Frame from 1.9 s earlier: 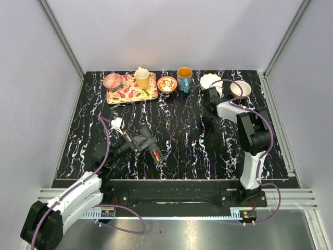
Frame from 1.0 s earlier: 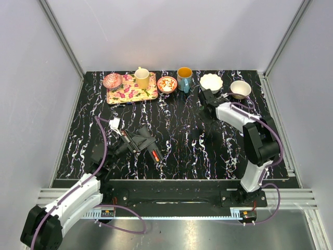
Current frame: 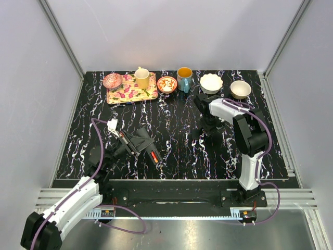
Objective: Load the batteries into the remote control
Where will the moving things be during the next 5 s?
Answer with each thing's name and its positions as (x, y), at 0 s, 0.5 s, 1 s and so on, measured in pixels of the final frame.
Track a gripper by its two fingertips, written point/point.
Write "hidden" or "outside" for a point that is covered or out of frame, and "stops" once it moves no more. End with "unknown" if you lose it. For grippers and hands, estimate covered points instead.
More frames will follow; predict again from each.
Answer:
black remote control: (150, 146) (150, 147) (151, 148) (151, 148) (151, 148) (151, 148) (151, 148) (151, 148) (152, 148) (152, 148) (158, 147)
left gripper: (154, 140)/(152, 143) (154, 141)/(153, 144) (155, 141)/(153, 145) (155, 142)/(153, 145) (156, 142)/(154, 146) (156, 142)/(154, 146) (157, 142)/(154, 146) (157, 142)/(154, 146) (157, 142)/(154, 146) (157, 142)/(155, 146) (163, 140)/(161, 144)
right gripper: (203, 131)/(211, 133) (201, 126)/(213, 128) (201, 128)/(213, 129) (203, 133)/(211, 133) (203, 133)/(211, 132) (204, 132)/(210, 132) (204, 132)/(209, 132) (204, 132)/(209, 132) (203, 132)/(208, 133) (204, 133)/(209, 133) (199, 139)/(204, 139)

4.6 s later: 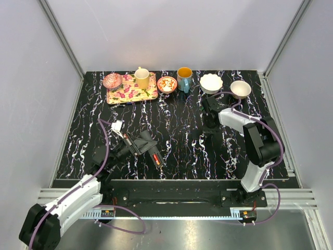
black remote control: (152, 148) (160, 146) (168, 143) (172, 143) stops
small battery: hidden hidden (191, 153) (185, 154) (183, 154) (183, 154) (183, 154) (181, 153) stops
left gripper: (158, 142)/(155, 146) (165, 140)/(163, 143) (172, 137)/(171, 141) (176, 138)/(174, 141) stops
right gripper: (204, 133)/(210, 133) (197, 142)/(202, 142) (190, 151)/(195, 150) (183, 154)/(187, 152) (182, 154)/(186, 152) (182, 154)/(186, 152) (182, 154)/(186, 152) (181, 153)/(184, 151) (180, 151)/(183, 149) (180, 151)/(183, 149) (178, 148)/(182, 147)

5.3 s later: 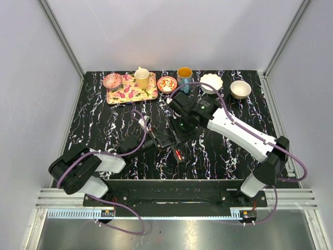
right gripper: (176, 146)/(181, 145) (183, 150)/(193, 158) (181, 154)/(196, 165) (179, 154)/(196, 164) (183, 158)/(199, 168) (184, 161)/(200, 172) (183, 164)/(200, 173) (185, 169)/(202, 177) (183, 167)/(200, 175) (181, 164)/(199, 172) (180, 163)/(197, 170)

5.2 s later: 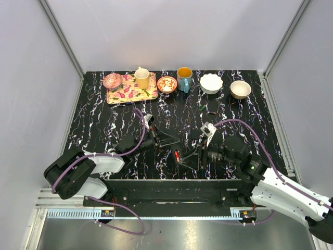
black remote control: (175, 146) (175, 146) (175, 145) (174, 145) (174, 145) (173, 145) (173, 145) (169, 144) (163, 144) (159, 146) (156, 152)
small battery: (179, 156) (179, 156) (178, 155) (178, 155) (177, 155) (177, 156) (176, 157) (173, 156) (168, 155) (163, 157) (161, 163)
left gripper: (180, 141)/(178, 144) (180, 140)/(178, 143) (180, 140)/(178, 143) (180, 139)/(177, 143) (180, 139)/(177, 143) (179, 140)/(177, 143) (179, 140)/(176, 143) (175, 139)/(172, 142) (169, 138)/(167, 142) (164, 140)/(162, 144) (161, 146)/(159, 150)
right gripper: (180, 162)/(197, 170) (179, 162)/(196, 169) (177, 160)/(194, 167) (177, 159)/(192, 165) (176, 157)/(189, 163) (174, 155)/(184, 161) (173, 154)/(179, 158) (179, 147)/(185, 150) (188, 138)/(194, 141) (191, 131)/(200, 133) (187, 131)/(201, 131)

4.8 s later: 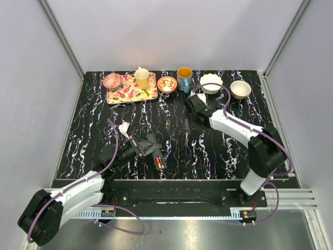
black remote control: (156, 152) (156, 152) (156, 153) (156, 153) (156, 153) (159, 148) (160, 144) (156, 147) stops
small battery: (161, 162) (160, 163) (160, 163) (160, 163) (161, 163) (163, 159) (165, 155) (162, 157) (160, 157) stops
black battery cover: (196, 134) (196, 134) (196, 134) (196, 134) (198, 130) (205, 128) (212, 127) (213, 127) (213, 127) (212, 129) (212, 129)
left gripper: (161, 146)/(159, 149) (161, 146)/(159, 150) (161, 146)/(159, 150) (161, 146)/(159, 150) (162, 146)/(160, 150) (164, 142)/(162, 146) (165, 138)/(163, 142) (162, 140)/(160, 144) stops
right gripper: (188, 130)/(201, 130) (186, 132)/(201, 131) (189, 136)/(201, 134) (191, 136)/(200, 134) (194, 131)/(203, 130) (197, 130)/(209, 129) (201, 128)/(217, 130) (215, 120)/(222, 123) (210, 120)/(218, 122) (208, 125)/(216, 128) (208, 121)/(217, 124)

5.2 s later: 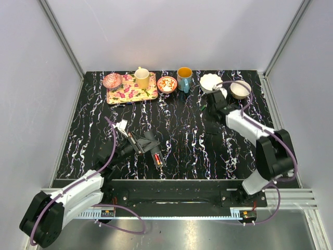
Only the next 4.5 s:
black battery cover: (212, 130) (212, 131) (212, 132) (212, 135) (212, 135) (212, 135) (212, 135) (212, 135) (208, 136) (204, 136)
right gripper: (208, 119)/(217, 122) (208, 121)/(218, 124) (207, 129)/(217, 132) (206, 136)/(216, 139) (206, 137)/(215, 142) (206, 135)/(217, 141) (206, 133)/(218, 140) (206, 132)/(219, 139) (202, 136)/(214, 139) (195, 140)/(210, 139)

